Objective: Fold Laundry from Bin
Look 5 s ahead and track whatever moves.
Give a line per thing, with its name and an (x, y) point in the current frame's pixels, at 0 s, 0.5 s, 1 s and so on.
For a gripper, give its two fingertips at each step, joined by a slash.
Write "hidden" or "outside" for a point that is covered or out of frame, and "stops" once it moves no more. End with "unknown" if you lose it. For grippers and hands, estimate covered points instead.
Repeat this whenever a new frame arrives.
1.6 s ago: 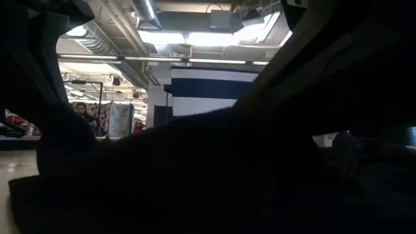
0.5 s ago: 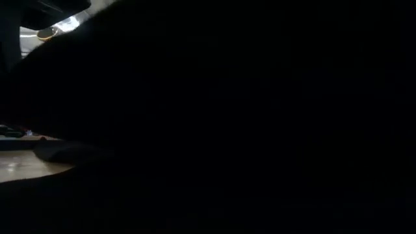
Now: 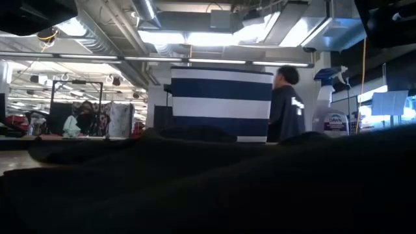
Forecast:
black garment: (218, 184) (218, 184) (225, 183) (244, 179) (262, 176) (273, 173) (278, 171) (283, 168) (263, 167) (244, 167) (224, 166)
robot's left gripper: outside (82, 39)/(66, 43) (121, 64)/(118, 63) (142, 73)/(141, 72) (140, 86)/(139, 85) (118, 103)/(117, 102) (120, 105)/(119, 104) (146, 111)/(147, 110) (111, 155)/(113, 154) (64, 161)/(65, 160) (61, 150)/(61, 147)
robot's right gripper: outside outside/(376, 1) (329, 54)/(315, 64) (308, 152)/(306, 154) (345, 181)/(346, 179) (401, 168)/(399, 165) (352, 100)/(352, 109) (303, 83)/(303, 92) (302, 107)/(299, 115) (360, 176)/(349, 181) outside

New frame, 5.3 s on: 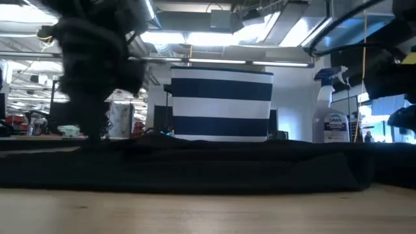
black garment: (211, 166) (211, 166) (211, 166) (211, 166) (211, 166) (211, 166) (209, 163) (208, 161) stops
robot's left gripper: (99, 141)/(100, 138) (152, 108)/(153, 107) (153, 105)/(153, 104) (168, 89)/(168, 88) (156, 81)/(157, 80) (156, 75)/(156, 73) (156, 93)/(156, 90) (161, 90)/(155, 82) (165, 76)/(154, 66) (167, 76)/(153, 64) (168, 82)/(155, 72)
robot's right gripper: outside (343, 79)/(337, 91) (252, 86)/(250, 88) (212, 140)/(209, 131) (213, 147)/(211, 136) (209, 138)/(209, 137) (182, 96)/(182, 96) (167, 69)/(167, 69) (161, 60)/(161, 60) stops

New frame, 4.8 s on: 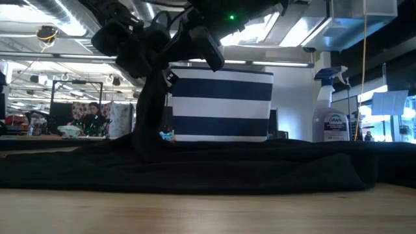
black garment: (207, 159) (206, 159) (206, 158) (205, 158) (204, 157) (203, 156) (199, 160) (195, 165) stops
robot's left gripper: (165, 85)/(151, 75) (168, 73)/(153, 63) (163, 70)/(146, 60) (152, 80)/(152, 79) (141, 58)/(141, 58) (120, 53)/(120, 53) (25, 44)/(25, 44) outside outside outside outside
robot's right gripper: (160, 60)/(160, 60) (158, 59)/(158, 58) (156, 51)/(156, 51) (158, 55)/(158, 54) (161, 59)/(162, 56) (166, 63)/(168, 58) (175, 75)/(176, 70) (193, 90)/(192, 87) (259, 117)/(251, 113) (319, 140)/(305, 130) (336, 176)/(321, 161)

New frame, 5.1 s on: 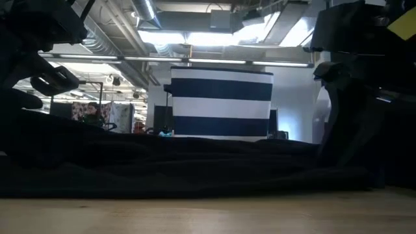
black garment: (194, 164) (194, 165) (197, 163) (193, 164) (188, 161) (183, 156) (182, 153) (184, 150) (187, 148) (198, 134) (200, 146)
robot's right gripper: (340, 181)/(325, 165) (350, 178)/(334, 162) (341, 153)/(339, 150) (355, 131)/(352, 130) (386, 142)/(366, 132) (372, 134)/(370, 133) (390, 141)/(372, 133) (381, 118)/(366, 113) (370, 129)/(363, 125) (395, 86)/(394, 86) outside

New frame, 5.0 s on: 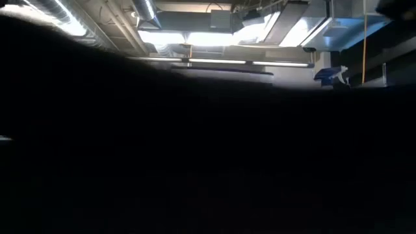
black garment: (200, 146) (205, 174) (206, 178) (208, 183) (209, 187) (209, 187) (209, 187) (209, 187) (198, 183) stops
robot's left gripper: outside outside outside outside (27, 91)/(16, 87) (63, 90)/(54, 86) (80, 152)/(75, 152) (69, 167)/(64, 168) (58, 156)/(54, 156) (52, 130)/(49, 130) (39, 137)/(35, 136)
robot's right gripper: outside outside outside (322, 101)/(304, 97) (224, 138)/(221, 136) (274, 128)/(266, 128) (346, 152)/(340, 145) (362, 176)/(359, 167) (373, 165)/(369, 157) (333, 133)/(333, 130) (237, 63)/(238, 74)

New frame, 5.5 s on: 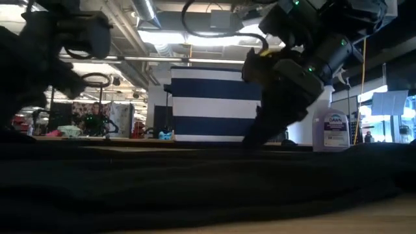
black garment: (198, 183) (201, 185) (204, 186) (207, 187) (207, 187) (207, 187) (201, 183) (197, 173) (200, 162) stops
robot's left gripper: outside outside (27, 139)/(24, 138) (50, 137)/(48, 136) (92, 107)/(91, 106) (103, 141)/(102, 141) (75, 157)/(74, 158) (73, 155)/(72, 156) (72, 147)/(71, 148) (59, 121)/(58, 121) (70, 127)/(70, 127)
robot's right gripper: (245, 150)/(245, 153) (268, 168)/(266, 168) (318, 186)/(306, 186) (276, 142)/(269, 145) (246, 130)/(247, 134) (339, 130)/(340, 128) (407, 168)/(408, 168) (352, 161)/(353, 161) (309, 150)/(310, 150) (249, 101)/(250, 101) (223, 131)/(223, 132)

